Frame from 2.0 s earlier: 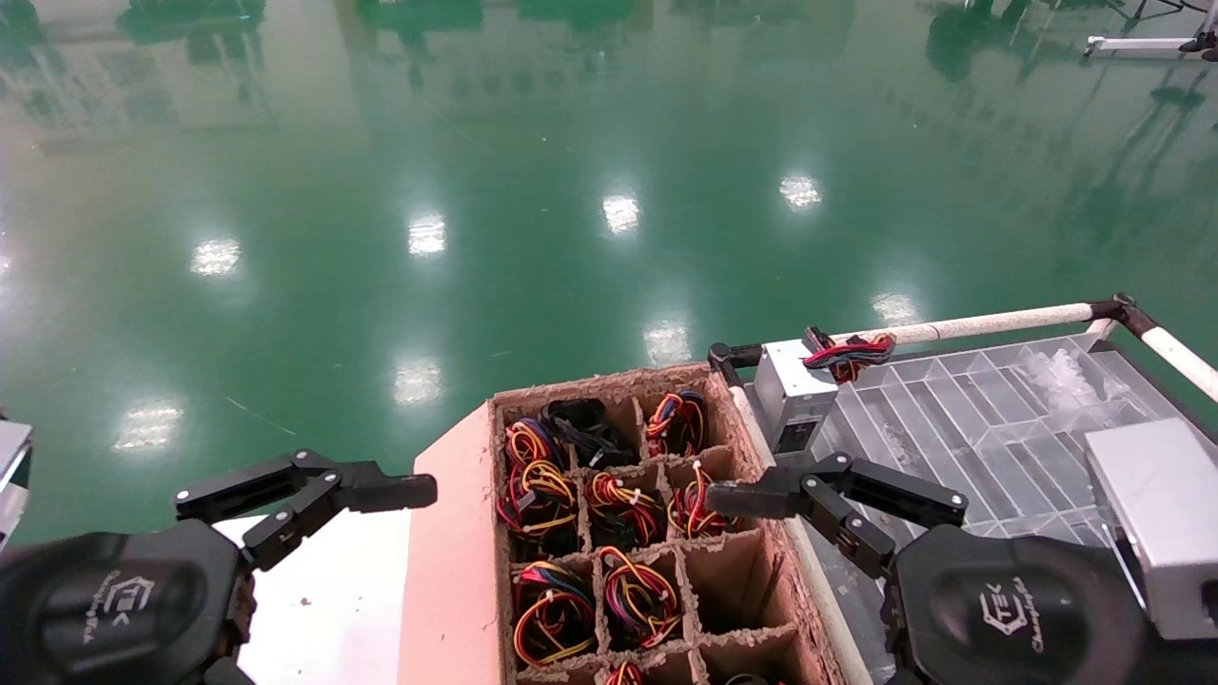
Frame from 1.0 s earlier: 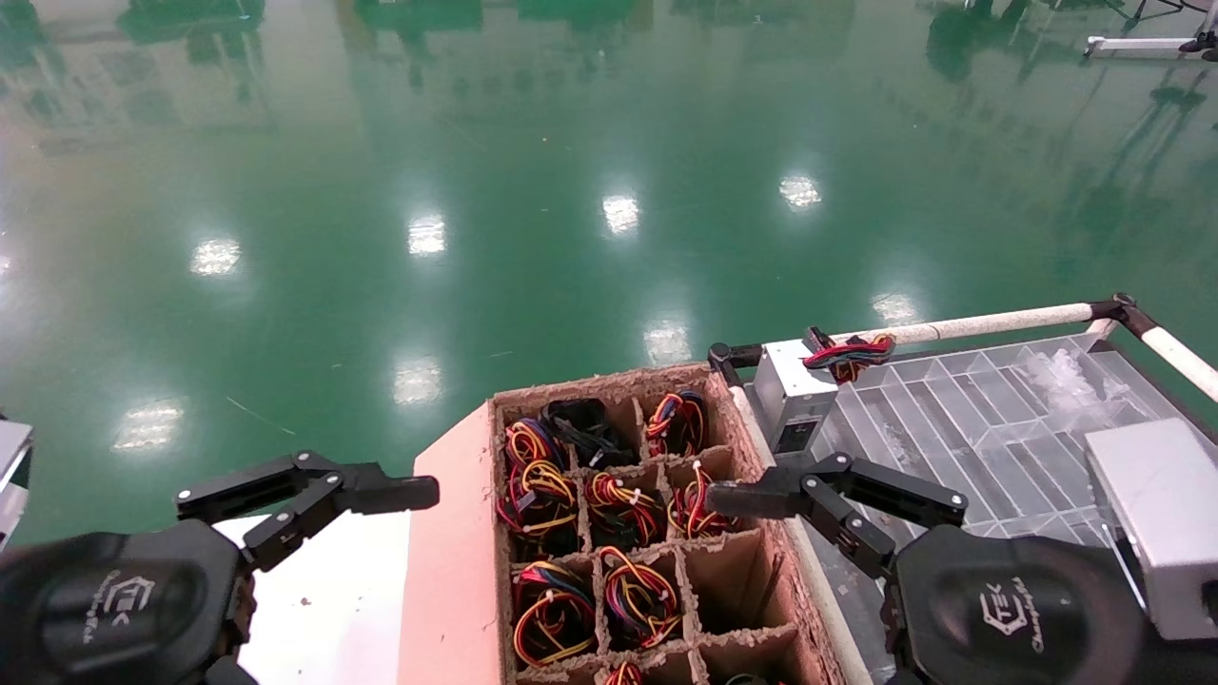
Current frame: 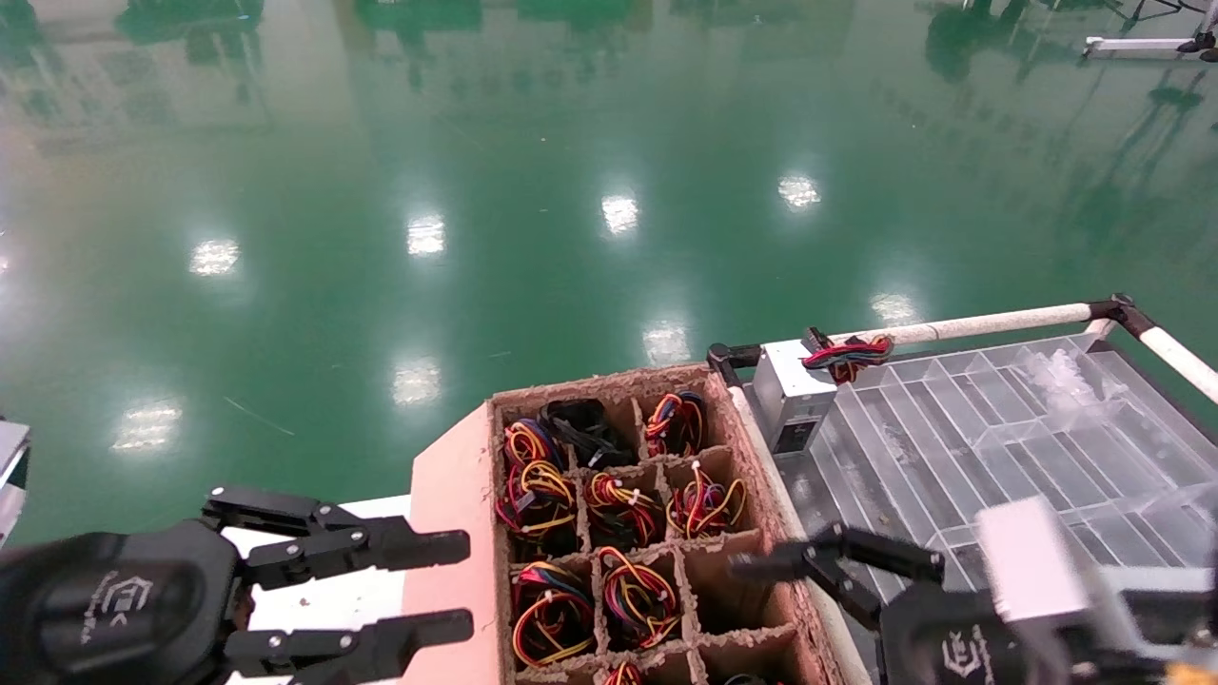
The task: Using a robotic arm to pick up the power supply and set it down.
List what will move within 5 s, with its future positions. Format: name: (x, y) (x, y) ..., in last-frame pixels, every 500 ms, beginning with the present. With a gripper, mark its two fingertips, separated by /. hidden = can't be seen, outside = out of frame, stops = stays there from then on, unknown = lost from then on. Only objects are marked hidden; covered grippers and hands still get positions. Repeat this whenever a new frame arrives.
grey power supply with coloured cables: (754, 679) (754, 679) (754, 679) (754, 679) (754, 679) (755, 675) (756, 670) (769, 577) (780, 348) (811, 380) (843, 412)
robot's left gripper: (463, 627)/(462, 536) (469, 590)/(469, 567) (470, 583)/(470, 573) (470, 583)/(470, 573) (470, 583)/(470, 573) (470, 584)/(470, 572) (468, 605)/(467, 554) (454, 655)/(454, 517) outside/(437, 494) outside/(432, 489) outside/(432, 489)
robot's right gripper: outside/(743, 609) outside/(765, 641) outside/(767, 649) outside/(773, 661) outside outside (775, 641)/(773, 627) (786, 454)/(787, 442) (834, 299)/(837, 287) (892, 313)/(895, 302) (882, 360)/(884, 350)

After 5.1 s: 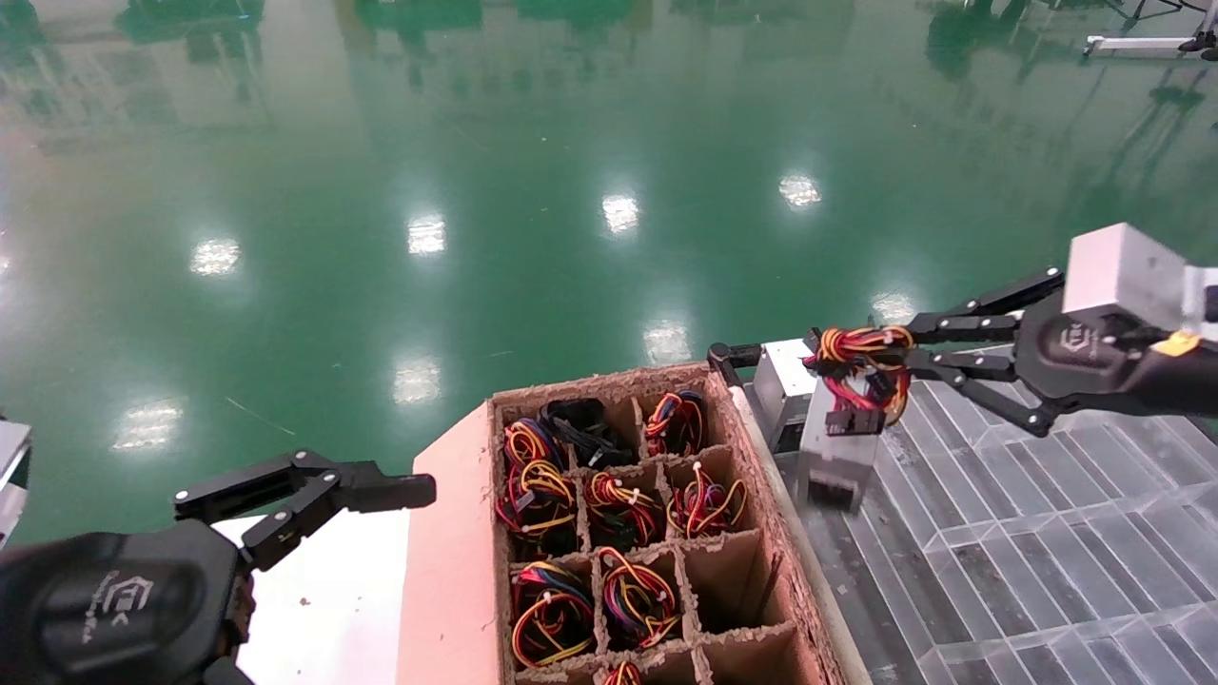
grey power supply with coloured cables: (849, 419) (834, 466) (816, 457) (822, 451) (838, 458) (855, 464) (849, 465) (838, 463) (829, 466) stops
tube-frame cart with clear divided tray: (997, 502) (997, 502) (997, 502) (999, 504) (1011, 505) (1024, 506) (1020, 499) (1018, 493) (1007, 494) stops
robot's right gripper: (874, 366)/(876, 357) (833, 393)/(834, 384) (819, 391)/(820, 382) (830, 387)/(832, 379) (845, 393)/(848, 385) (856, 399)/(858, 391) (854, 403)/(859, 386) (854, 417)/(867, 375) (849, 429)/(871, 360) (813, 432)/(841, 352) (777, 458)/(804, 368)

